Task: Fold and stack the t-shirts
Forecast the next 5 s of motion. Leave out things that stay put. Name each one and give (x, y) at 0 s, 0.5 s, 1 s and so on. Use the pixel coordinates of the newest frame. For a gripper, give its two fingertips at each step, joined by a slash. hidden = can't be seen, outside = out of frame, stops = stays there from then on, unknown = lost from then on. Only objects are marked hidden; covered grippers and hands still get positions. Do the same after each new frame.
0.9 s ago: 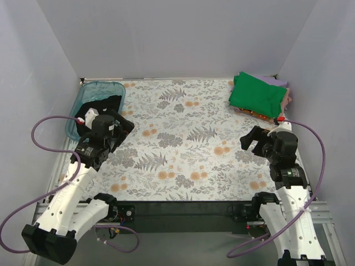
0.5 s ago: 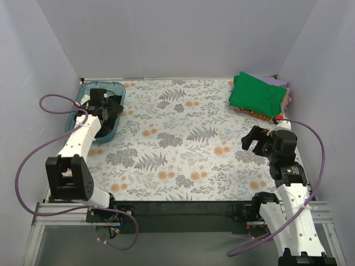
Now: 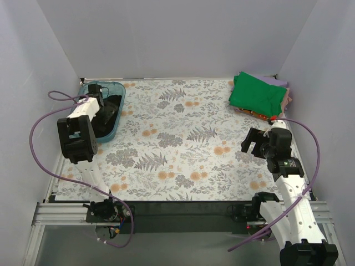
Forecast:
black t-shirt: (101, 115) (101, 108) (118, 94) (195, 126) (202, 158) (202, 158) (202, 158) (198, 153) (188, 142) (196, 150) (201, 153)
robot's left gripper: (107, 130)/(116, 115) (108, 116)/(109, 114) (129, 75)/(131, 73) (154, 111)/(170, 99) (143, 150)/(159, 139) (155, 136)/(172, 128) (165, 134)/(168, 133) (160, 124)/(161, 124) (104, 118)/(104, 117) (111, 112)/(112, 111) (124, 135)/(136, 121)
robot's right gripper: (242, 143)/(261, 148) (242, 144)/(260, 149) (241, 144)/(259, 147) (242, 146)/(261, 150) (236, 154)/(254, 157) (225, 163)/(240, 166) (226, 168)/(235, 170) (232, 152)/(232, 152) (273, 120)/(273, 120) (268, 106)/(268, 106) (227, 119)/(245, 120)

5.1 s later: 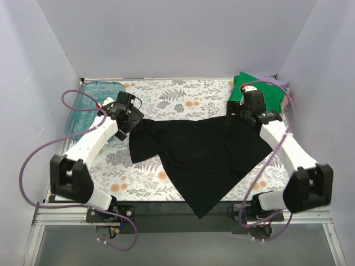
black t-shirt: (201, 154) (201, 154) (206, 149) (212, 144) (212, 144) (212, 144) (212, 144) (212, 144) (210, 143) stops
robot's left gripper: (126, 135)/(139, 120) (134, 164)/(150, 151) (129, 175)/(145, 162) (133, 177)/(148, 165) (138, 171)/(145, 166) (142, 166)/(142, 165) (137, 167)/(138, 166) (132, 167)/(132, 166) (125, 168)/(126, 167) stops
robot's right gripper: (226, 121)/(245, 121) (211, 173)/(228, 172) (221, 151)/(237, 155) (230, 141)/(247, 145) (231, 158)/(249, 163) (213, 185)/(231, 183) (217, 191)/(236, 192) (215, 190)/(234, 189) (198, 177)/(212, 174) (205, 180)/(220, 178) (213, 182)/(225, 182)

